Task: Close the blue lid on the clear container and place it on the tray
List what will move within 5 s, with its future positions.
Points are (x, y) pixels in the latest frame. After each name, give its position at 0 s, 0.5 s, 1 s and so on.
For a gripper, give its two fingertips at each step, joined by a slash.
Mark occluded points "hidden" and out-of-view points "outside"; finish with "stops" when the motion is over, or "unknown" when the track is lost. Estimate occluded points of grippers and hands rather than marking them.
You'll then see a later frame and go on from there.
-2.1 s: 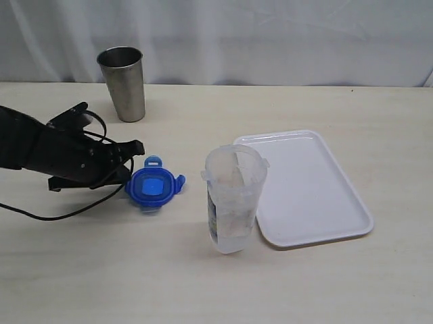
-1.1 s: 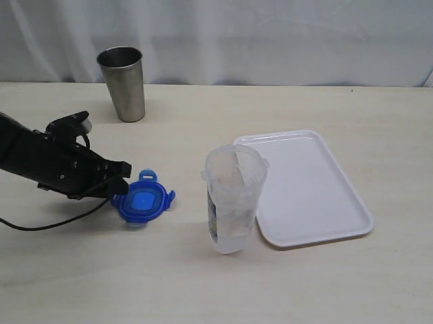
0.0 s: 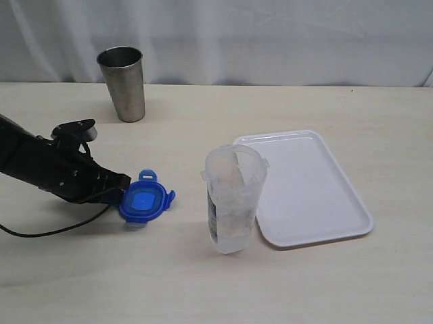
blue plastic lid: (143, 200) (145, 201) (145, 204) (142, 196) (142, 159) (161, 119) (200, 102) (232, 114) (235, 119) (235, 106) (237, 90)
robot's left gripper: (117, 197)/(125, 197) (119, 198)/(126, 198) (123, 199)/(125, 199) (123, 184)/(124, 184) (126, 145)/(128, 145) (141, 100)/(143, 101) (179, 78)/(181, 81) (216, 91)/(217, 94) (226, 96)/(226, 99) (220, 76)/(221, 79) (236, 55)/(236, 58)

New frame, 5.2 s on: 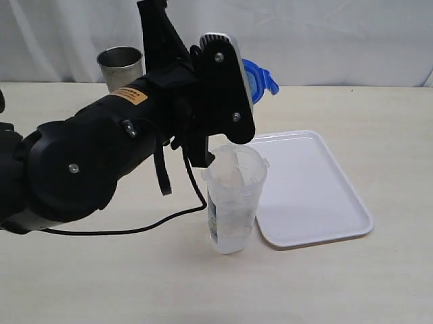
blue plastic lid: (238, 84) (250, 116) (228, 107) (237, 113) (238, 116) (247, 122) (235, 132) (229, 143) (231, 146) (237, 144) (237, 144)
robot's left gripper: (221, 60)/(222, 63) (239, 94)/(239, 97) (218, 87)/(218, 90) (223, 94)/(224, 97) (227, 99)/(227, 102) (237, 106)/(237, 109) (224, 121)/(224, 124) (220, 135)/(221, 138) (229, 154)/(230, 157) (234, 168)/(234, 171) (235, 168)/(235, 171)

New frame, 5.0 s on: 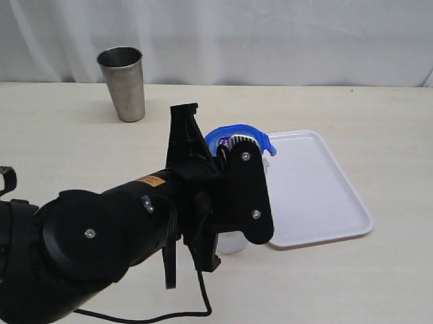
blue plastic lid: (237, 144) (236, 145) (235, 145) (230, 141) (215, 124) (215, 111) (243, 113) (225, 107) (236, 121) (238, 134) (236, 142)
robot's left gripper: (235, 168)/(235, 171) (233, 162)/(233, 165) (232, 162)/(233, 165) (223, 142)/(223, 145) (209, 115)/(209, 118) (189, 81)/(190, 84) (230, 89)/(231, 92) (217, 96)/(218, 99) (219, 109)/(220, 112) (228, 125)/(229, 128) (235, 160)/(235, 163)

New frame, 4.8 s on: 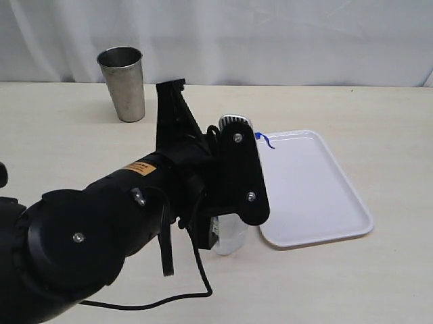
blue plastic lid: (235, 139) (237, 145) (234, 144) (231, 144) (226, 146) (214, 142) (202, 138) (189, 119) (219, 115) (234, 117) (238, 122)
robot's left gripper: (227, 141)/(228, 144) (234, 163)/(235, 166) (236, 173)/(237, 176) (231, 174)/(232, 176) (226, 164)/(227, 167) (216, 154)/(217, 157) (194, 139)/(196, 142) (170, 117)/(172, 119) (205, 100)/(206, 103) (198, 82)/(199, 85) (213, 105)/(214, 108)

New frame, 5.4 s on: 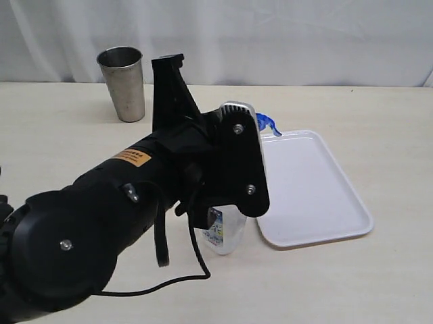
blue plastic lid: (240, 125) (240, 134) (240, 143) (242, 150) (243, 152) (247, 154) (229, 156) (230, 157) (235, 159) (234, 162) (234, 165)
robot's left gripper: (227, 115)/(227, 119) (227, 134)/(228, 137) (231, 151)/(232, 154) (238, 168)/(239, 171) (241, 172)/(241, 175) (243, 172)/(243, 175) (219, 182)/(220, 185) (228, 187)/(228, 190) (232, 180)/(232, 183) (222, 187)/(222, 190) (229, 190)/(229, 193)

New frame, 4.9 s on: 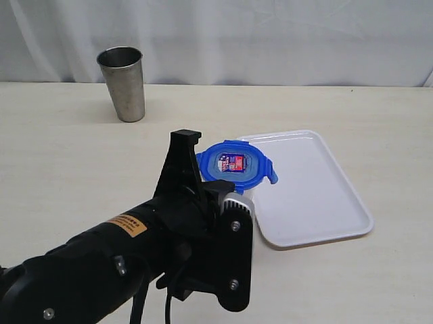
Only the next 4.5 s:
robot's left gripper: (229, 190)/(229, 193) (231, 195)/(231, 198) (231, 193)/(231, 196) (227, 192)/(227, 195) (221, 167)/(221, 209) (186, 165)/(197, 213) (142, 134)/(143, 136) (115, 80)/(115, 80) (107, 90)/(107, 90) (132, 158)/(132, 158)

